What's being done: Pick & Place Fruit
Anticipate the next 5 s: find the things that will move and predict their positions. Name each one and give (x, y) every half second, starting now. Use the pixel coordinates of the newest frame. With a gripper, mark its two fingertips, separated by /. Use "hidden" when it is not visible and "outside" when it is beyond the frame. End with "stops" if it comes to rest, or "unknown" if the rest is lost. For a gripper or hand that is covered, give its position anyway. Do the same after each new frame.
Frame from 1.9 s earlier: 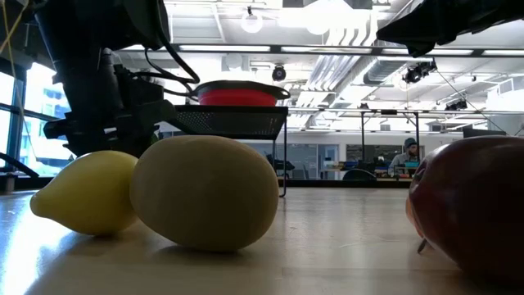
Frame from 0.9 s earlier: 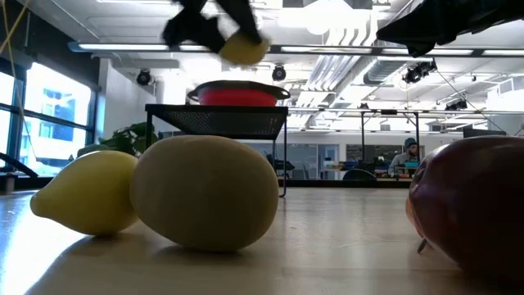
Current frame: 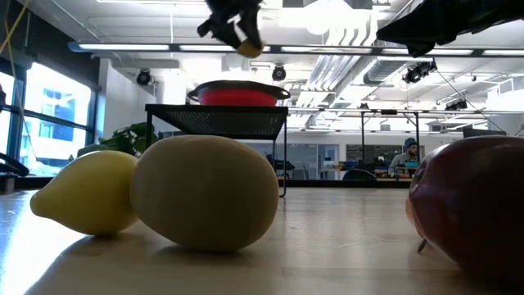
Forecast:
robot's left gripper: (247, 55)/(260, 50) (237, 86)/(250, 83) (236, 112)/(249, 111) (239, 110)/(255, 109) (244, 100)/(261, 95) (257, 73)/(273, 67) (260, 75)/(274, 71) (286, 51)/(292, 48) (296, 47)/(298, 45) (299, 47)/(302, 44) (304, 40)/(306, 37)
robot's right gripper: (376, 34)/(376, 34) (376, 34)/(376, 34) (376, 34)/(376, 34) (376, 35)/(376, 35) (376, 35)/(376, 35) (376, 35)/(376, 35) (380, 51)/(380, 51) (381, 53)/(381, 53) stops

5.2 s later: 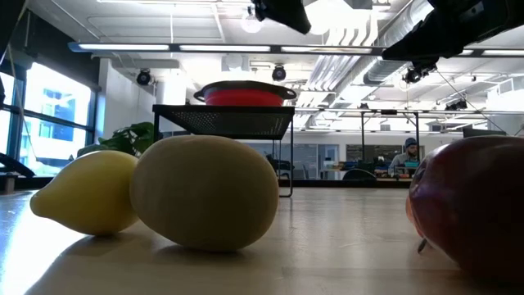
robot's left gripper: (307, 36)/(309, 34) (274, 32)/(274, 28) (223, 30)/(219, 26) (209, 42)/(205, 36) (210, 41)/(206, 35) (211, 40)/(207, 33) (221, 27)/(214, 14) (230, 1)/outside (229, 3)/outside (230, 1)/outside outside

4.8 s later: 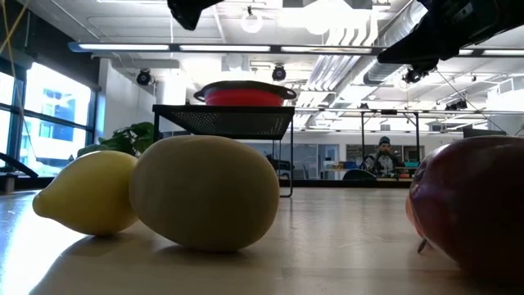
robot's left gripper: outside outside outside (276, 2)/outside (263, 68)/(215, 21) (247, 106)/(184, 67) (241, 152)/(174, 135) (233, 162)/(157, 145) (216, 233)/(130, 252) (216, 233)/(131, 251) (215, 232)/(148, 245)
robot's right gripper: (378, 59)/(377, 59) (377, 59)/(377, 59) (377, 59)/(377, 59) (378, 60)/(378, 60) (381, 67)/(381, 67) (384, 75)/(384, 75) (387, 79)/(386, 79) stops

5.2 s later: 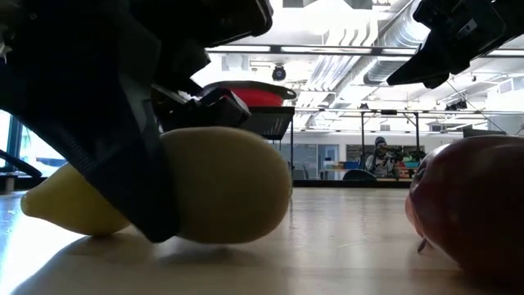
brown kiwi: (216, 185) (277, 90) (334, 10) (297, 12) (261, 61) hidden hidden hidden hidden hidden hidden
robot's left gripper: (221, 228)/(157, 239) (297, 126)/(277, 97) (336, 42)/(342, 19) (295, 31)/(306, 22) (246, 79)/(261, 74) (242, 103)/(257, 100) (245, 114)/(260, 112) (242, 118)/(260, 116) (238, 113)/(258, 111) (235, 90)/(255, 85) (242, 60)/(254, 55)
robot's right gripper: (387, 82)/(387, 82) (388, 83)/(388, 83) (395, 92)/(395, 92) stops

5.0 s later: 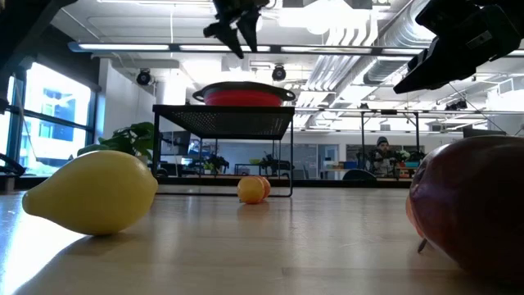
robot's left gripper: (242, 60)/(254, 55) (253, 52)/(259, 49) (259, 56)/(261, 55) (260, 83)/(260, 83) (176, 3)/(176, 3) outside (126, 16)/(126, 16) (133, 22)/(132, 22) stops
robot's right gripper: (395, 91)/(394, 91) (394, 91)/(394, 91) (394, 91)/(394, 91) (394, 92)/(394, 92) (394, 93)/(394, 93) (392, 89)/(392, 89) (385, 84)/(385, 84) (383, 82)/(383, 82) (387, 80)/(387, 80) (405, 103)/(405, 103) (447, 84)/(447, 84)

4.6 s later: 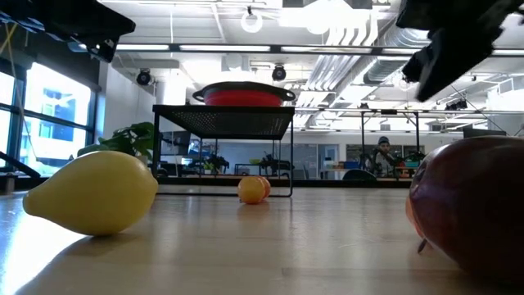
robot's right gripper: (419, 102)/(419, 102) (459, 90)/(459, 90) (489, 115)/(483, 118) outside/(522, 139) outside outside outside outside outside outside (431, 102)/(431, 102)

